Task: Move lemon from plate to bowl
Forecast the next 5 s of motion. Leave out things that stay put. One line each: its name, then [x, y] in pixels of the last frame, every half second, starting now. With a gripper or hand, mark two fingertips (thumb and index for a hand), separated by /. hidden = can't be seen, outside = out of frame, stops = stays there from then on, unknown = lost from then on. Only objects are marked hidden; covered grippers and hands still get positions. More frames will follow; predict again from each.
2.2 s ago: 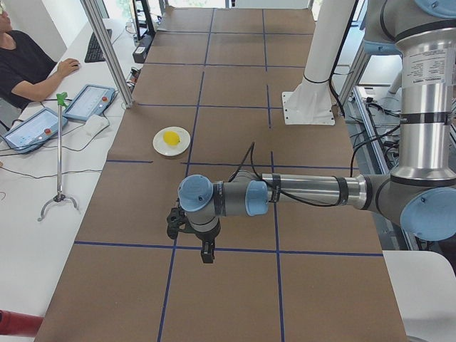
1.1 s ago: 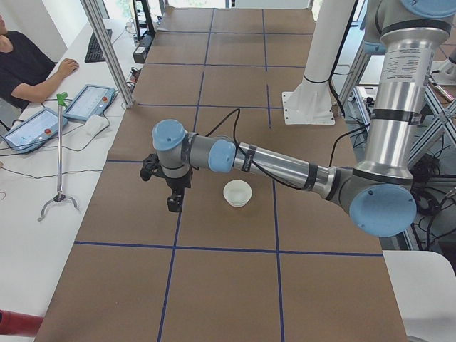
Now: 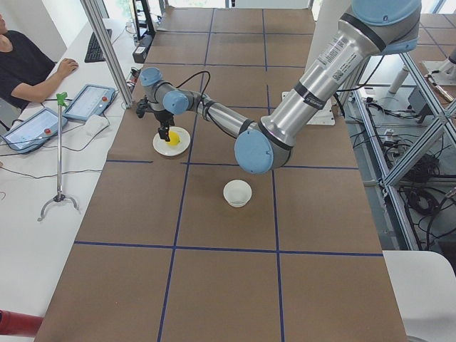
yellow lemon: [171, 138] [171, 138] [171, 138] [171, 138] [171, 138] [171, 138] [171, 138] [171, 138] [180, 143] [191, 151] [203, 158]
black robot gripper: [165, 141]/[167, 134] [166, 142]/[167, 135] [166, 143]/[168, 136] [168, 145]/[169, 138] [170, 148]/[170, 140] [169, 148]/[170, 140] [169, 147]/[170, 139] [169, 146]/[170, 139] [178, 152]/[179, 144] [191, 160]/[191, 151] [204, 168]/[204, 158]
human hand: [73, 61]/[78, 63] [73, 61]/[78, 63] [73, 61]/[78, 63] [73, 61]/[78, 63] [73, 61]/[78, 63] [73, 61]/[78, 63] [79, 56]/[86, 57] [89, 49]/[96, 49] [87, 51]/[94, 51] [80, 55]/[86, 57] [73, 60]/[79, 63]

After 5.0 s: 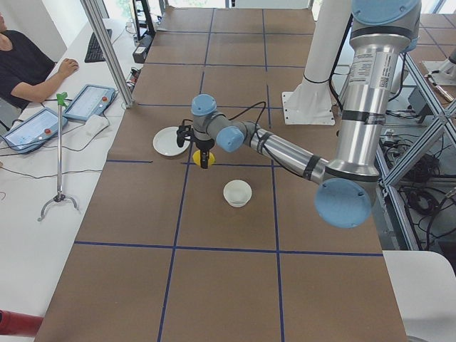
yellow lemon: [204, 158] [221, 172] [233, 182] [235, 185] [236, 188] [237, 189] [237, 189] hidden hidden hidden hidden
black robot gripper: [204, 168]/[204, 159] [224, 183]/[224, 173] [238, 193]/[238, 183] [239, 193]/[239, 183] [240, 194]/[240, 184] [233, 195]/[233, 185] [220, 202]/[221, 192] [209, 219]/[210, 208] [199, 236]/[200, 224] [200, 253]/[201, 240] [204, 261]/[204, 249]

